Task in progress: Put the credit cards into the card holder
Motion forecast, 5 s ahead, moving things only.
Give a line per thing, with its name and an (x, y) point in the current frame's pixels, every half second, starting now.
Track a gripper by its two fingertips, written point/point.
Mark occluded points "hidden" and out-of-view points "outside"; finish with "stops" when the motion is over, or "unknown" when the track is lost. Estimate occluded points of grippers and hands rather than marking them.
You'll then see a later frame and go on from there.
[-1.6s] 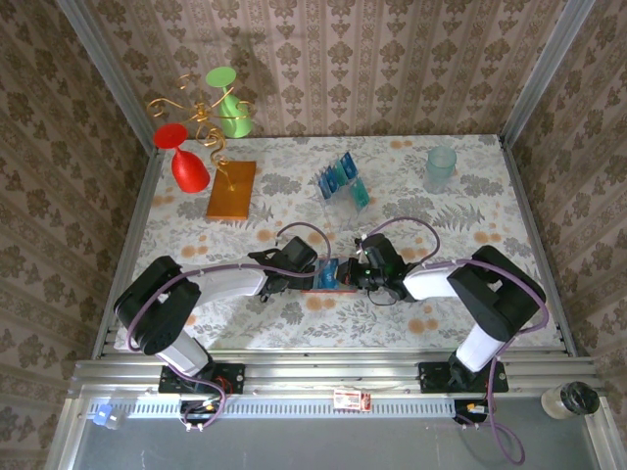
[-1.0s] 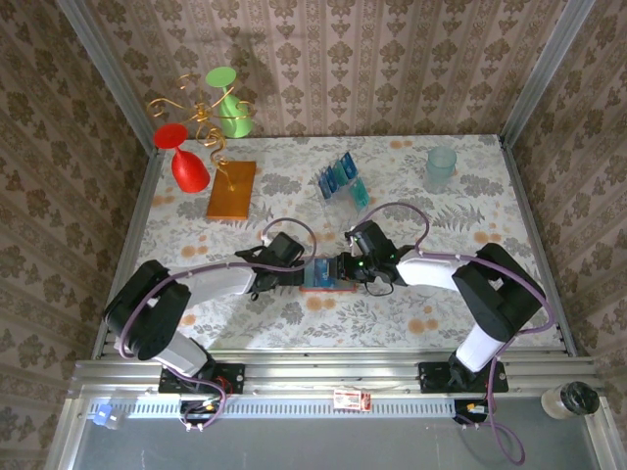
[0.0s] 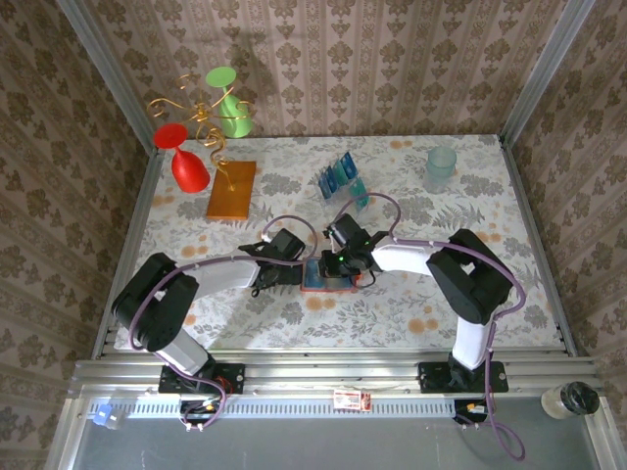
robot's left gripper: (258, 270)/(292, 271) (258, 269)/(291, 270) (258, 269)/(291, 270) (258, 269)/(292, 270) (258, 269)/(292, 270) (249, 264)/(282, 262) (249, 260)/(283, 256) (269, 265)/(303, 266) (282, 267)/(315, 269) (288, 269)/(322, 272) (289, 271)/(321, 274)
robot's right gripper: (322, 271)/(323, 271) (321, 267)/(323, 267) (326, 272)/(328, 272) (325, 274)/(326, 274) (321, 273)/(321, 273) (319, 274)/(321, 274) (325, 256)/(329, 256) (340, 258)/(342, 258) (339, 265)/(340, 265) (335, 265)/(335, 265) (333, 264)/(335, 264)

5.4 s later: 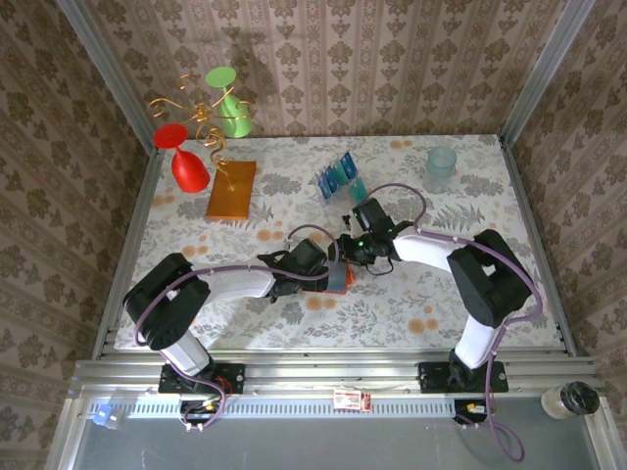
robot's left gripper: (290, 273)/(319, 276) (290, 272)/(319, 275) (289, 272)/(319, 275) (283, 261)/(315, 262) (253, 258)/(286, 254) (249, 264)/(281, 259) (251, 267)/(284, 263) (255, 271)/(288, 268) (257, 270)/(290, 267) (259, 265)/(292, 262) (259, 265)/(291, 262)
robot's right gripper: (330, 257)/(339, 258) (333, 263)/(342, 265) (330, 262)/(338, 264) (324, 258)/(332, 260) (302, 261)/(311, 264) (297, 261)/(306, 263) (313, 255)/(317, 256) (346, 179)/(357, 180) (343, 179)/(352, 179) (328, 184)/(334, 183) (338, 209)/(343, 208)

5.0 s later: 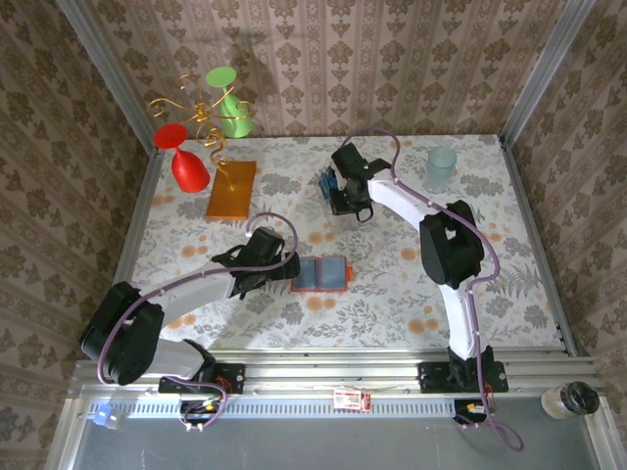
blue credit card: (324, 186) (328, 191) (330, 196) (331, 197) (331, 197) (331, 197) (331, 197) (331, 197) (331, 197) (330, 196) (325, 187)
robot's right gripper: (338, 209)/(343, 208) (347, 216)/(351, 216) (344, 197)/(352, 196) (325, 187)/(335, 185) (329, 188)/(337, 186) (328, 193)/(336, 190) (329, 196)/(335, 194) (328, 194)/(333, 192) (328, 194)/(333, 193) (331, 193)/(332, 193) (327, 190)/(327, 190)

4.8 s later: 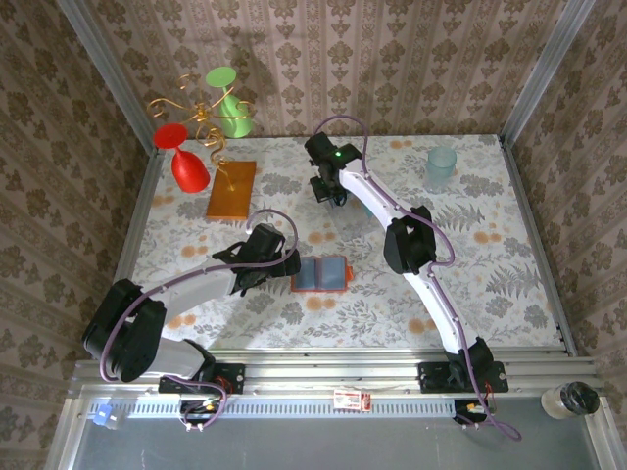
blue credit card: (328, 194) (320, 177) (321, 196) (330, 247) (320, 258) (315, 265) (315, 260) (316, 256) (318, 255) (320, 257) (322, 259)
robot's left gripper: (259, 263)/(292, 259) (259, 263)/(292, 259) (256, 264)/(289, 263) (259, 264)/(293, 266) (258, 268)/(292, 272) stops
robot's right gripper: (330, 192)/(330, 192) (321, 171)/(321, 171) (325, 194)/(325, 194) (334, 245)/(334, 245) (324, 257)/(324, 257) (319, 264)/(319, 264) (319, 265)/(319, 265) (318, 259)/(318, 259) (330, 261)/(330, 261) stops

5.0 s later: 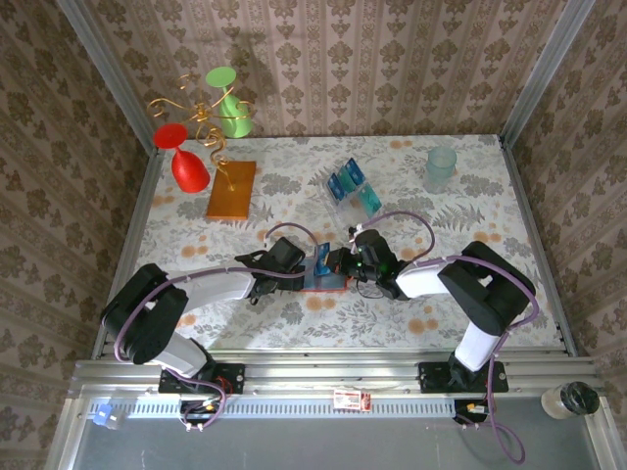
robot's right gripper: (327, 259)/(327, 259) (327, 263)/(327, 263) (329, 264)/(329, 264) (327, 267)/(327, 267) (327, 272)/(327, 272) (327, 272)/(327, 272) (333, 264)/(333, 264) (330, 260)/(330, 260) stops

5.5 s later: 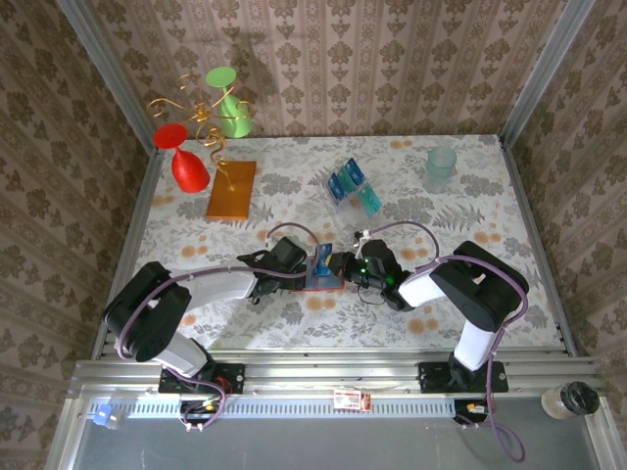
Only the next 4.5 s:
blue credit card: (323, 259) (321, 259) (318, 262) (321, 266) (321, 268) stops
robot's right gripper: (328, 260)/(328, 260) (325, 259)/(325, 259) (323, 262)/(323, 262) (327, 267)/(327, 267) (326, 268)/(326, 268) (324, 269)/(324, 269) stops

